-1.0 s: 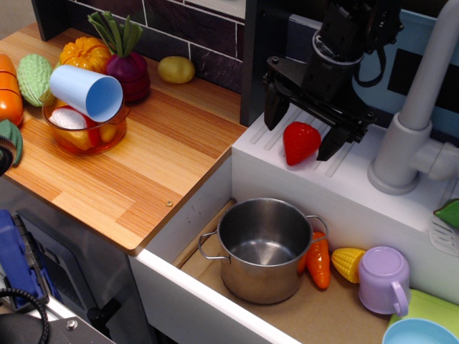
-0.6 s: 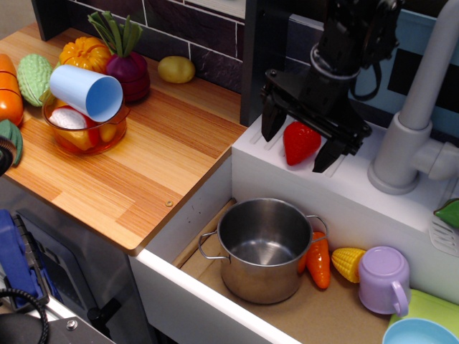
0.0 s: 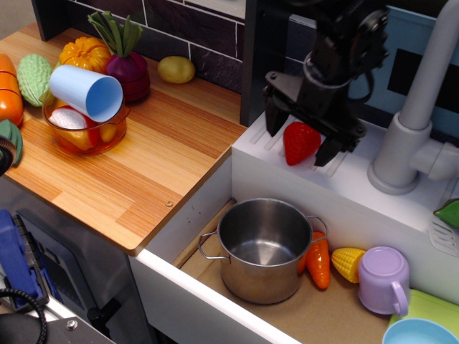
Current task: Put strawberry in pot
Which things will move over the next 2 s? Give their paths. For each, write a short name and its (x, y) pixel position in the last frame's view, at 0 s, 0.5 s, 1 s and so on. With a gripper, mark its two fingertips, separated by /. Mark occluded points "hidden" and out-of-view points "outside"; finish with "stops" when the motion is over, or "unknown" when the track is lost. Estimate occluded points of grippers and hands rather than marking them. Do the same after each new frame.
red strawberry: (301, 142) (300, 141) (299, 134) (293, 156) (275, 234)
black robot gripper: (273, 135)/(318, 166) (273, 133)/(315, 160) (280, 129)/(315, 147) (271, 148)/(310, 170) (250, 178)/(296, 209)

